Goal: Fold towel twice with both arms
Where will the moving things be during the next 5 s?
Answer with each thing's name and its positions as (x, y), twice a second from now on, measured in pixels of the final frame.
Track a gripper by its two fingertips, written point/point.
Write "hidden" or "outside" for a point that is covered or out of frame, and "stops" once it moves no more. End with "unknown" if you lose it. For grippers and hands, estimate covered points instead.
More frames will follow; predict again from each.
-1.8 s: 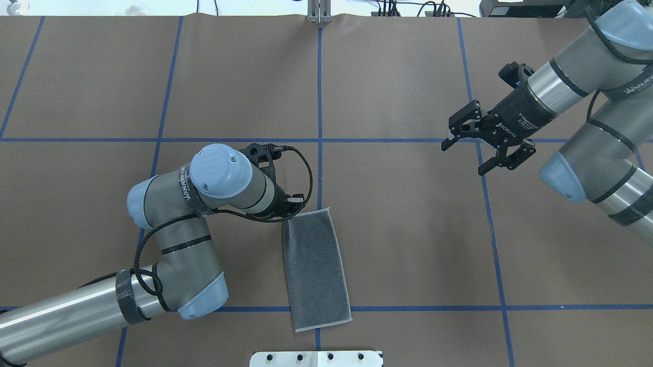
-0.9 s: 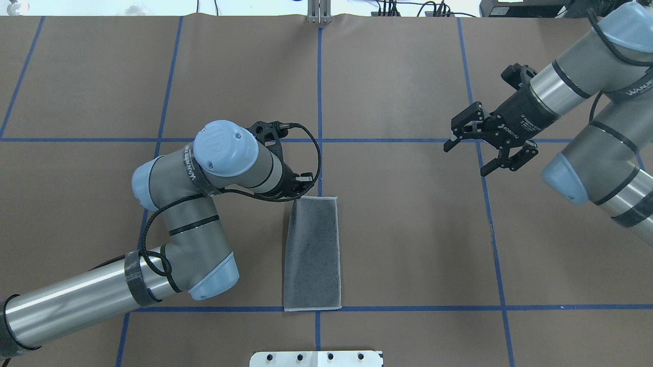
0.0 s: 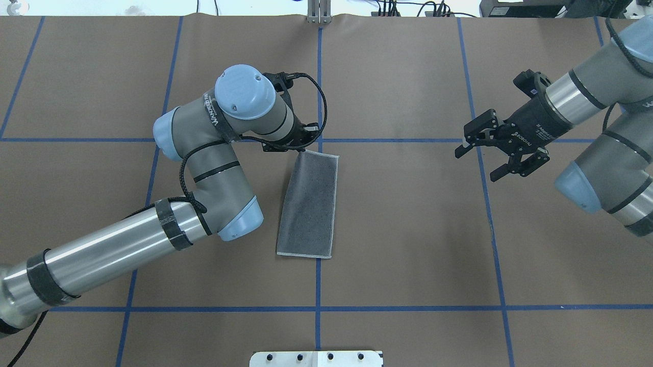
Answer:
grey towel with pink underside: (308, 205) (308, 197) (308, 191) stops
robot's left gripper: (302, 149)/(302, 149) (301, 138)/(302, 137) (288, 135)/(313, 127) (273, 149)/(308, 137) (265, 184)/(299, 166) (270, 213)/(304, 195) (270, 225)/(302, 209) (273, 235)/(305, 219) (273, 235)/(302, 221) (274, 235)/(300, 222) (279, 234)/(298, 224)

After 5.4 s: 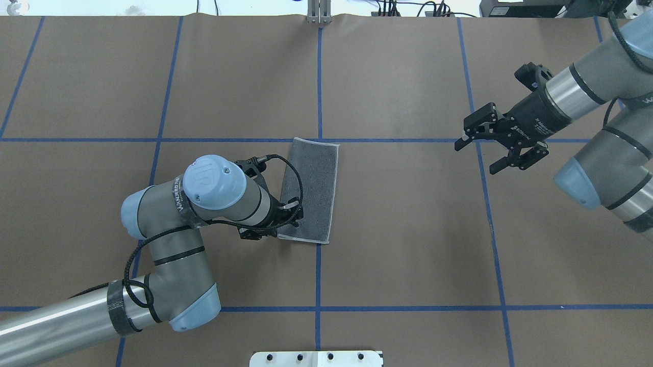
grey towel with pink underside: (308, 191) (308, 191) (309, 191) (310, 191) (310, 192) (309, 195) (310, 192) (311, 179) (310, 171) (309, 166) (309, 163)
robot's left gripper: (277, 234)/(297, 224) (277, 234)/(296, 225) (280, 235)/(296, 228) (282, 238)/(296, 232) (291, 236)/(292, 236) (299, 236)/(300, 236) (301, 213)/(302, 213) (307, 182)/(307, 181) (309, 160)/(309, 160) (300, 149)/(300, 149) (297, 146)/(297, 146)

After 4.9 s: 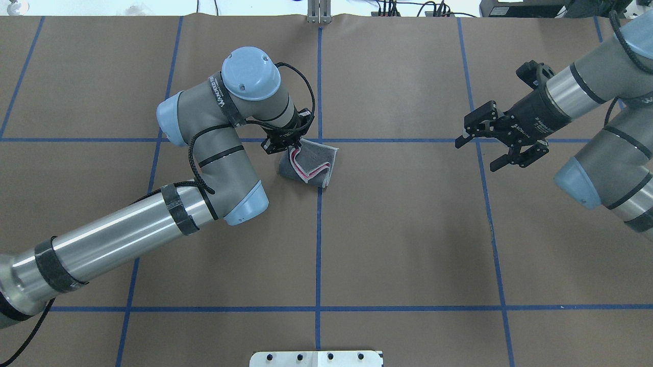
robot's left gripper: (297, 146)/(297, 146) (298, 147)/(298, 146) (295, 148)/(301, 143) (280, 150)/(307, 128) (282, 158)/(310, 135) (287, 167)/(315, 145) (292, 168)/(321, 145) (303, 162)/(331, 140) (313, 152)/(341, 129) (322, 143)/(350, 120) (310, 113)/(339, 89)
robot's right gripper: (457, 146)/(489, 168) (457, 147)/(489, 168) (457, 146)/(489, 168) (457, 146)/(489, 167) (457, 146)/(489, 167) (457, 146)/(489, 167) (457, 146)/(489, 168) (458, 146)/(490, 168) (459, 147)/(491, 168) (464, 139)/(495, 161) (489, 114)/(520, 138)

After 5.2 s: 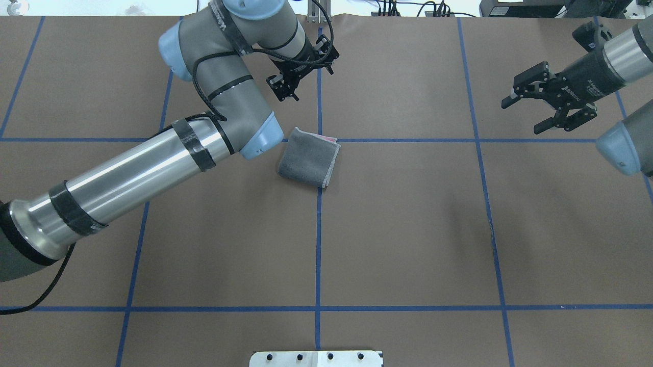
robot's left gripper: (297, 98)/(328, 74) (243, 75)/(283, 60) (154, 66)/(197, 63) (41, 55)/(88, 63) outside outside outside outside outside outside outside
robot's right gripper: (502, 107)/(532, 131) (549, 93)/(580, 109) (620, 91)/outside outside outside outside outside outside outside stops

